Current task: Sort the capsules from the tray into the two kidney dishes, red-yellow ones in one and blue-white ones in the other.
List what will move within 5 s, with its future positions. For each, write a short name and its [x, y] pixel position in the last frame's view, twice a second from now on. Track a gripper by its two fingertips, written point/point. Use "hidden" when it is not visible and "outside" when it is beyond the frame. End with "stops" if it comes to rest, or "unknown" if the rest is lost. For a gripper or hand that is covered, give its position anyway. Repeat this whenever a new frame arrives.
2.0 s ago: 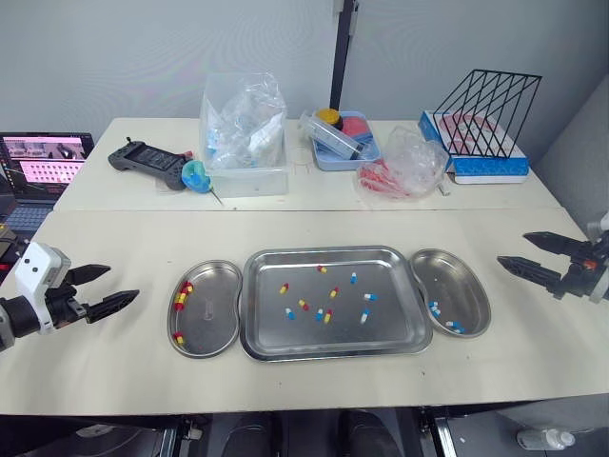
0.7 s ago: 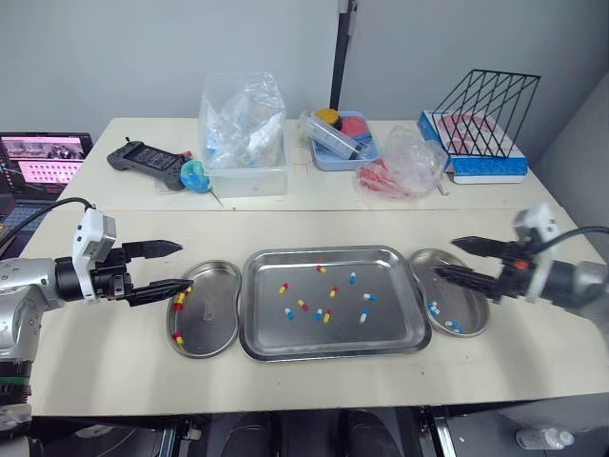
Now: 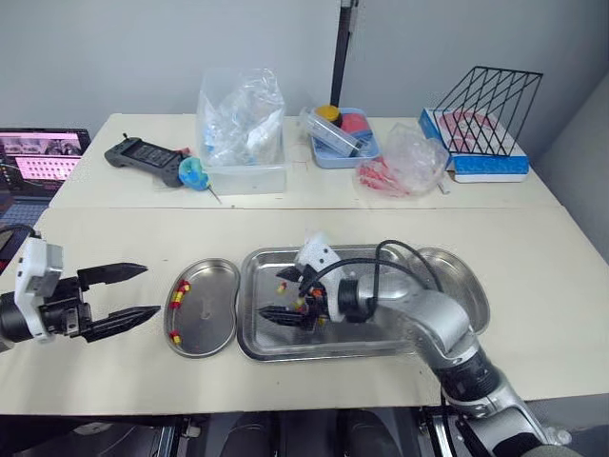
left gripper: [148, 268]/[161, 308] [150, 269]/[162, 308] [153, 263]/[166, 301] [153, 255]/[166, 294] [148, 251]/[162, 288] [153, 245]/[165, 280] [167, 258]/[177, 293] [167, 259]/[178, 295] [149, 269]/[166, 301] [188, 265]/[205, 296] [226, 260]/[244, 292]
right gripper: [276, 274]/[258, 311] [277, 299]/[261, 326] [278, 302]/[262, 325] [280, 303]/[267, 322] [281, 302]/[281, 309] [302, 270]/[301, 276] [421, 263]/[419, 269] [441, 272]/[429, 286] [529, 272]/[500, 294] [521, 272]/[493, 296] [512, 272]/[487, 297]

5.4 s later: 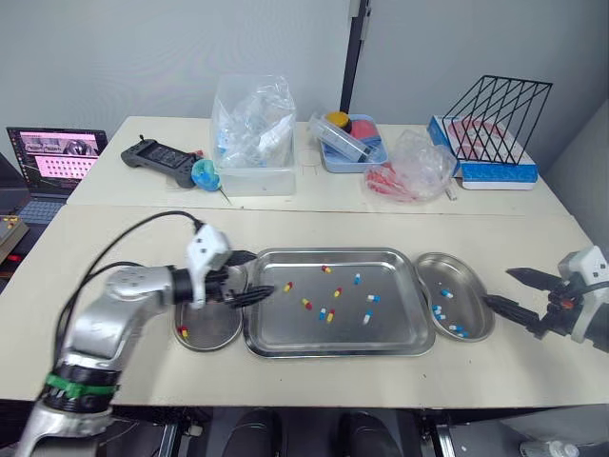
red-yellow capsule: [287, 287] hidden hidden hidden hidden [288, 288] [288, 287] [288, 264] [224, 275] [200, 301] [201, 304]
left gripper: [257, 256]/[276, 288] [278, 269]/[290, 284] [290, 276]/[298, 283] [288, 276]/[295, 288] [286, 275]/[292, 292] [285, 277]/[290, 294] [285, 281]/[289, 290] [285, 259]/[288, 267] [221, 271]/[224, 278] [201, 270]/[207, 295] [144, 244]/[163, 264]
right gripper: [505, 271]/[481, 298] [509, 276]/[482, 302] [511, 280]/[481, 305] [507, 283]/[478, 307] [504, 287]/[474, 309] [501, 289]/[471, 310] [501, 289]/[470, 310] [495, 284]/[465, 307] [481, 269]/[455, 293] [482, 259]/[458, 283] [506, 252]/[479, 273]

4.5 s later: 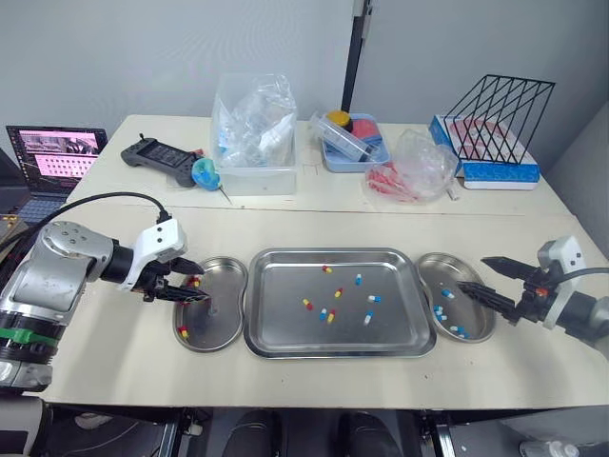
red-yellow capsule: [307, 305] [307, 305] [306, 305] [306, 305] [306, 305] [306, 304] [307, 304] [308, 304] [300, 298] [233, 257] [214, 303]
left gripper: [205, 271]/[210, 297] [148, 246]/[166, 266] [113, 231]/[140, 249] [122, 237]/[148, 260] [130, 244]/[156, 271] [197, 259]/[214, 292] [285, 278]/[290, 317] [310, 290]/[313, 322] [299, 296]/[301, 302] [231, 254]/[234, 260] [198, 275]/[207, 290]
right gripper: [481, 259]/[457, 284] [504, 253]/[477, 274] [517, 246]/[489, 266] [510, 240]/[484, 261] [502, 234]/[478, 256] [499, 240]/[475, 264] [498, 251]/[473, 277] [505, 253]/[478, 279] [501, 250]/[475, 276] [491, 241]/[466, 266] [481, 236]/[458, 261]

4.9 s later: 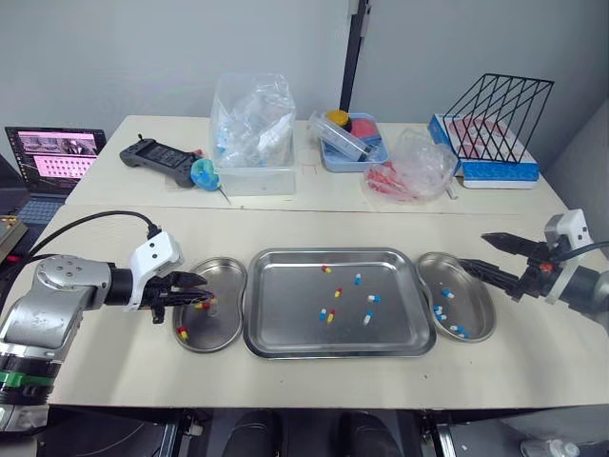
red-yellow capsule: [213, 303] [223, 305] [230, 305] stops
left gripper: [207, 282]/[214, 295] [139, 234]/[160, 255] [99, 223]/[128, 247] [102, 233]/[128, 260] [127, 244]/[148, 276] [153, 250]/[170, 286] [175, 252]/[191, 291] [188, 250]/[202, 290] [194, 248]/[207, 289] [199, 247]/[213, 288] [204, 244]/[217, 286]
right gripper: [481, 236]/[458, 261] [485, 237]/[462, 261] [492, 238]/[467, 260] [493, 237]/[468, 260] [472, 239]/[450, 264] [416, 257]/[399, 288] [345, 286]/[331, 323] [318, 302]/[306, 331] [318, 309]/[311, 325] [317, 312]/[313, 324] [313, 311]/[310, 323]

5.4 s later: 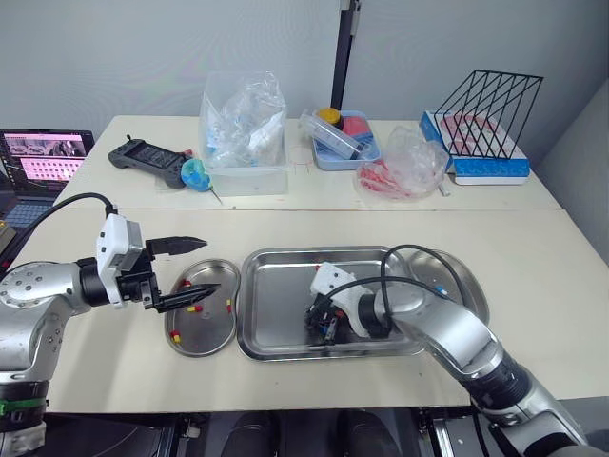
right gripper: [308, 310]/[306, 322] [318, 300]/[313, 320] [334, 311]/[323, 344] [336, 318]/[324, 342] [336, 323]/[327, 339] [332, 325]/[324, 339] [326, 317]/[318, 332] [323, 315]/[316, 331] [322, 313]/[317, 332] [322, 316]/[317, 332] [322, 318]/[320, 327]

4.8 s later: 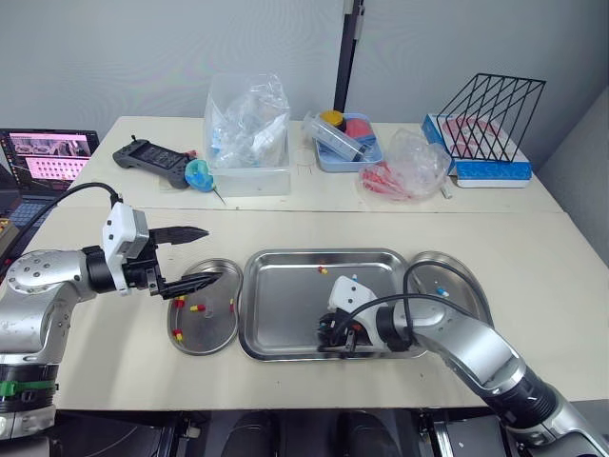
blue-white capsule: hidden hidden hidden [444, 288] [452, 269] [449, 267] [448, 267] [451, 268] stops
left gripper: [209, 232]/[223, 273] [208, 232]/[223, 273] [206, 234]/[219, 273] [206, 235]/[220, 274] [183, 231]/[203, 266] [164, 238]/[187, 270] [161, 240]/[184, 270] [226, 242]/[243, 275] [302, 262]/[320, 296] [323, 274]/[344, 307] [331, 283]/[342, 299]
right gripper: [321, 320]/[319, 329] [324, 315]/[322, 323] [432, 255]/[427, 263] [458, 276]/[446, 288] [537, 236]/[501, 250] [561, 245]/[522, 253] [566, 249]/[527, 257] [547, 251]/[513, 263] [544, 248]/[510, 260] [550, 248]/[515, 261] [556, 248]/[519, 263]

